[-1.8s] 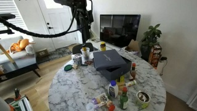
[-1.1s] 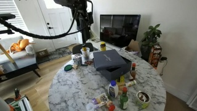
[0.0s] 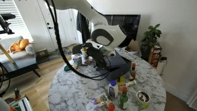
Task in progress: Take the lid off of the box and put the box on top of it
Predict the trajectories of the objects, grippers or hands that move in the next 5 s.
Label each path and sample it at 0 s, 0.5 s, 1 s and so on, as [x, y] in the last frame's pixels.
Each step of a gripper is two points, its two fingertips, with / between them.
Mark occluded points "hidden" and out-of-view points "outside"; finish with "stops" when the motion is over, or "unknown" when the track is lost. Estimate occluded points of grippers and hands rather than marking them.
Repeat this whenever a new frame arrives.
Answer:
dark gray box lid: [109, 60] [109, 60] [109, 60] [109, 59] [109, 59] [109, 59] [109, 57] [110, 53] [110, 48] [105, 44] [93, 45]
gripper: [94, 68]/[87, 59] [94, 66]/[88, 58] [97, 70]/[92, 61] [99, 73]/[96, 63] [100, 71]/[98, 61] [100, 69]/[100, 61] [101, 66]/[101, 62] [101, 62]/[101, 59] [100, 55]/[99, 52] [94, 48]/[93, 45] [81, 44]/[79, 41]

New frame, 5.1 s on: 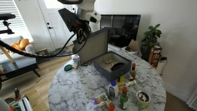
dark gray box lid: [92, 46] [91, 47] [83, 54] [81, 57] [79, 60] [77, 62] [71, 65] [73, 71] [78, 74] [78, 77] [81, 84]
gripper: [80, 44]/[78, 41] [80, 45]/[78, 42] [70, 48]/[68, 46] [63, 53]/[61, 52] [61, 58]/[59, 57] [60, 58]/[58, 57] [50, 56]/[49, 57] [53, 63]/[52, 63] [62, 64]/[61, 64] [68, 64]/[66, 63] [72, 64]/[70, 61]

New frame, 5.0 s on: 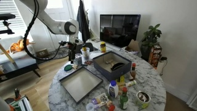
dark gray box: [112, 66] [112, 66] [112, 66] [112, 66] [112, 66] [112, 66] [111, 65] [108, 64] [101, 63] [97, 61] [92, 61]
gripper: [72, 64]/[70, 61] [75, 62]/[73, 59] [83, 61]/[83, 57] [93, 63]/[95, 58] [96, 67]/[100, 61] [98, 68]/[100, 65] [98, 65]/[98, 65] [94, 63]/[94, 63] [89, 61]/[90, 61] [83, 60]/[83, 60] [76, 59]/[76, 59]

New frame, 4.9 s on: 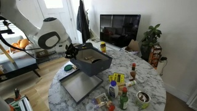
dark gray box: [91, 61] [94, 62] [94, 66] [92, 70] [91, 72] [88, 74] [82, 78] [78, 80] [77, 81] stops
gripper: [76, 59]/[76, 59] [78, 61]/[78, 60] [79, 64]/[79, 64] [77, 71]/[77, 70] [75, 78]/[75, 77] [71, 80]/[71, 80] [64, 80]/[64, 79] [57, 82]/[57, 81] [56, 83]/[58, 82] [53, 83]/[62, 78] [49, 86]/[60, 78]

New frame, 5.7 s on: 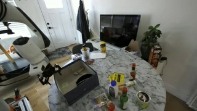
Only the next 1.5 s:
gripper: [51, 84]/[60, 75] [50, 85]/[58, 75] [52, 74]/[57, 66] [54, 67]/[56, 59]

